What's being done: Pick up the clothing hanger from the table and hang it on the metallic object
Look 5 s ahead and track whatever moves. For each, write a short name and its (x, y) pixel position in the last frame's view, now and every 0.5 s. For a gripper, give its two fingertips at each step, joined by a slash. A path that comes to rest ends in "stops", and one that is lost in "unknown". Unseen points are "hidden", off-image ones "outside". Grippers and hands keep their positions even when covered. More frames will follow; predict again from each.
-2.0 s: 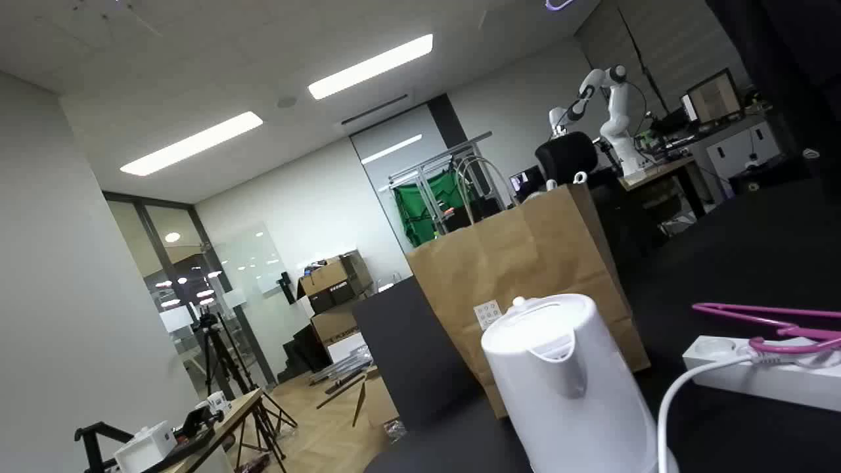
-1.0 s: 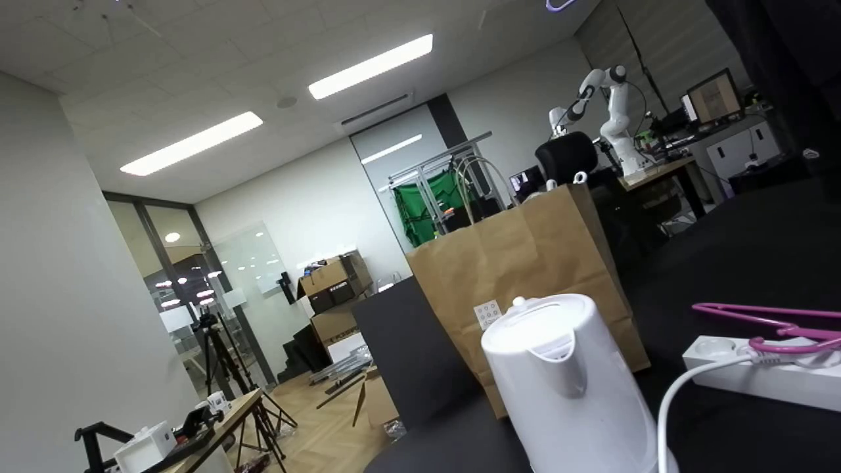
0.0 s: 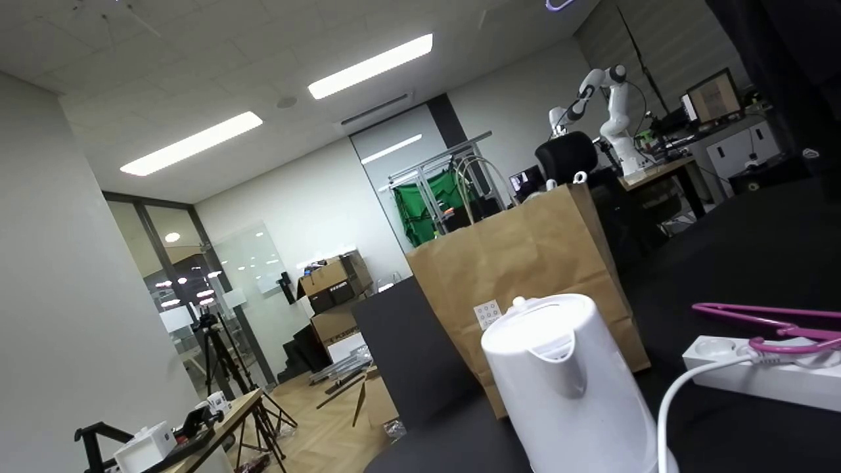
pink plastic clothes hanger: (794, 326) (794, 326) (794, 326) (794, 326) (794, 326) (794, 326) (794, 326) (789, 315) (782, 298) (775, 280) (761, 254)

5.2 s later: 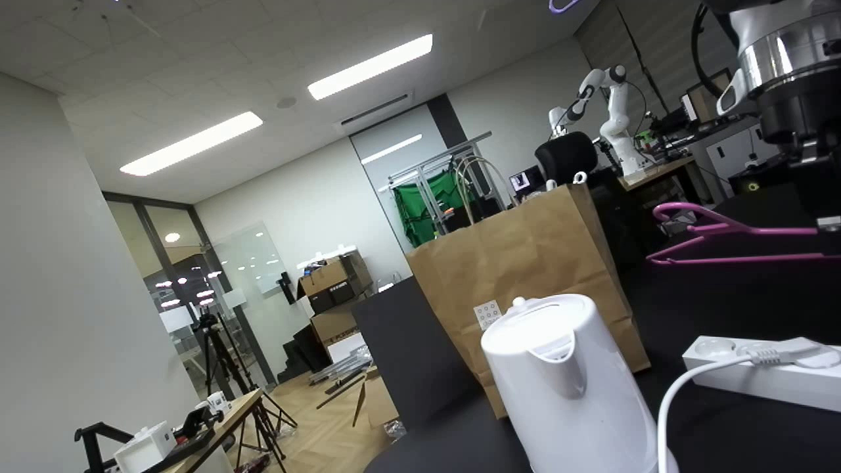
pink plastic clothes hanger: (754, 242) (754, 239) (754, 240) (708, 205) (675, 151) (664, 100) (656, 97) (593, 59) (536, 23) hidden hidden
brown paper bag: (528, 297) (528, 297) (528, 297) (519, 303) (512, 305) stops
black robot gripper: (834, 252)/(830, 246) (839, 245)/(837, 240) (840, 246)/(837, 240) (762, 213)/(764, 208) (705, 161)/(710, 156) (684, 108)/(689, 106) (676, 103)/(681, 101) (607, 51)/(613, 50) (557, 13)/(564, 13) outside outside

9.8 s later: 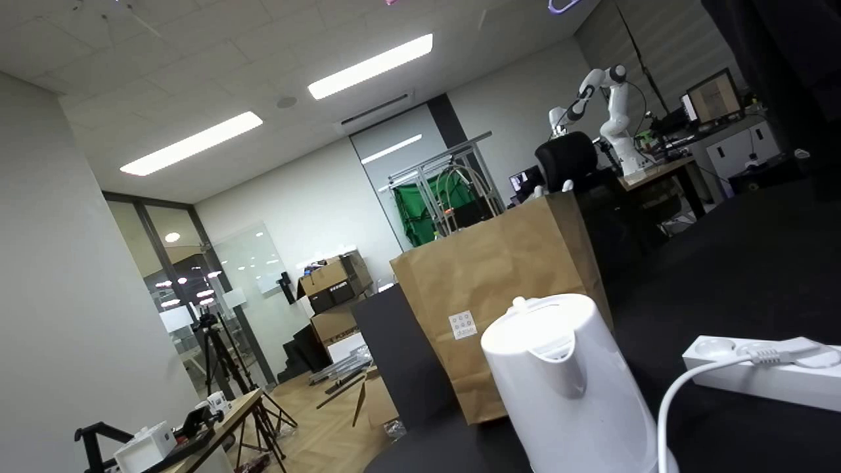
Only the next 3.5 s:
pink plastic clothes hanger: (390, 3) (410, 9) (436, 16) (470, 18) (489, 10) (506, 9) (519, 4) (503, 9)

